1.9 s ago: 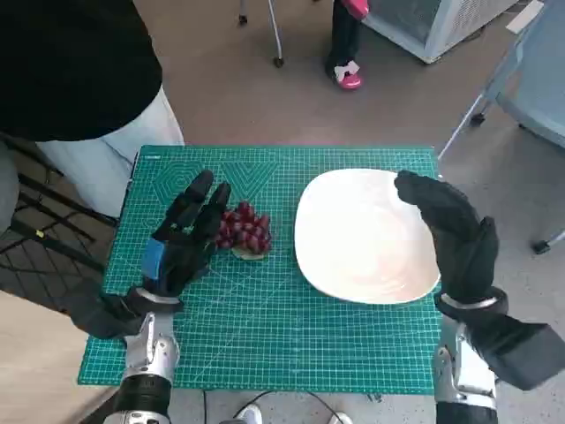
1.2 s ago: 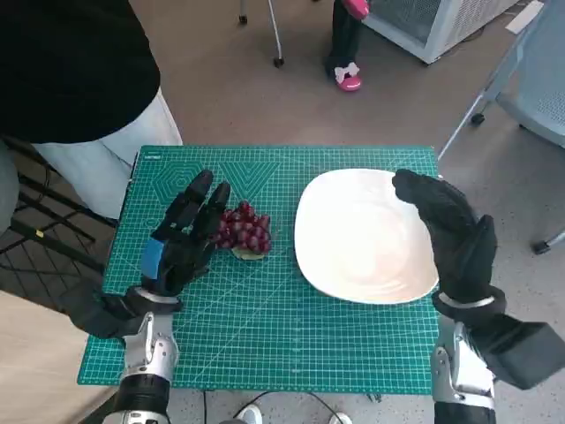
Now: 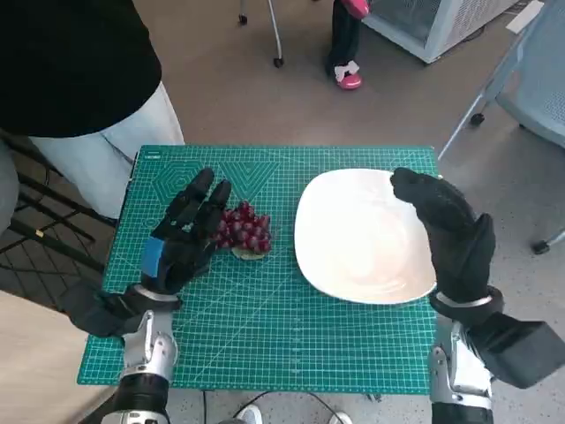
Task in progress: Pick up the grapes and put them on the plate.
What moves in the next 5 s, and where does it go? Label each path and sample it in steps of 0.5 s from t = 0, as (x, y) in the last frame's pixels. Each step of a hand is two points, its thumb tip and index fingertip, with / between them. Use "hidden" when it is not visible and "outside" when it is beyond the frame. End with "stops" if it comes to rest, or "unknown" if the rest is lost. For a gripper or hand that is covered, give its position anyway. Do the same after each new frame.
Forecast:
left black-gloved robot hand: (226, 183)/(208, 170) (222, 248)/(214, 165) (226, 263)/(226, 171) (231, 270)/(236, 178) (239, 262)/(246, 178) (243, 255)/(253, 187) (246, 251)/(258, 194) stops

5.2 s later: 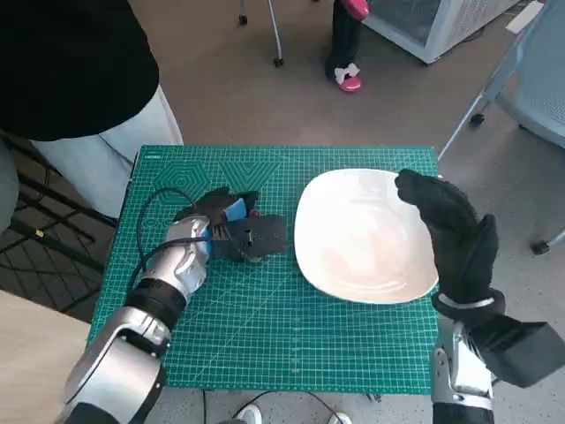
bunch of red grapes: (235, 231) (237, 230) (238, 230) (239, 230) (241, 225) (250, 206) (253, 199) (265, 197) (302, 192) (360, 195) (384, 201)
left black-gloved robot hand: (246, 248)/(257, 193) (242, 240)/(259, 200) (241, 238)/(257, 204) (241, 238)/(257, 206) (243, 234)/(259, 200) (252, 216)/(269, 179) (255, 211)/(274, 172) (266, 210)/(287, 170) (305, 204)/(325, 163) (364, 207)/(386, 166) (391, 213)/(418, 169)
right black-gloved robot hand: (489, 217)/(403, 174) (489, 217)/(403, 174) (488, 217)/(402, 174) (488, 217)/(402, 173) (486, 213)/(402, 171) (486, 211)/(402, 168) (486, 213)/(401, 171) (489, 214)/(403, 170) (501, 215)/(414, 170) (527, 235)/(438, 182) (540, 240)/(451, 186)

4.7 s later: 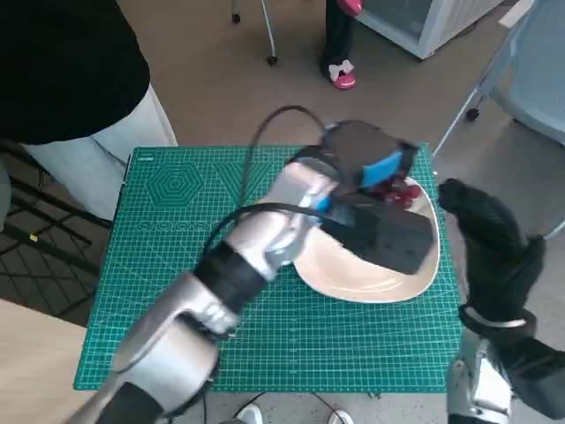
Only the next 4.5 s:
bunch of red grapes: (381, 196) (387, 205) (378, 205) (358, 225) (350, 232) stops
left black-gloved robot hand: (386, 208)/(410, 168) (395, 217)/(423, 169) (395, 222)/(427, 172) (390, 233)/(417, 181) (384, 229)/(414, 169) (351, 211)/(373, 142) (281, 188)/(277, 114) (244, 202)/(230, 127) (234, 213)/(221, 137) (234, 219)/(221, 141)
right black-gloved robot hand: (538, 238)/(447, 184) (542, 241)/(453, 187) (542, 242)/(451, 189) (542, 242)/(450, 188) (535, 246)/(445, 189) (525, 246)/(438, 187) (512, 238)/(427, 182) (501, 230)/(417, 179) (497, 225)/(411, 177) (493, 223)/(408, 177)

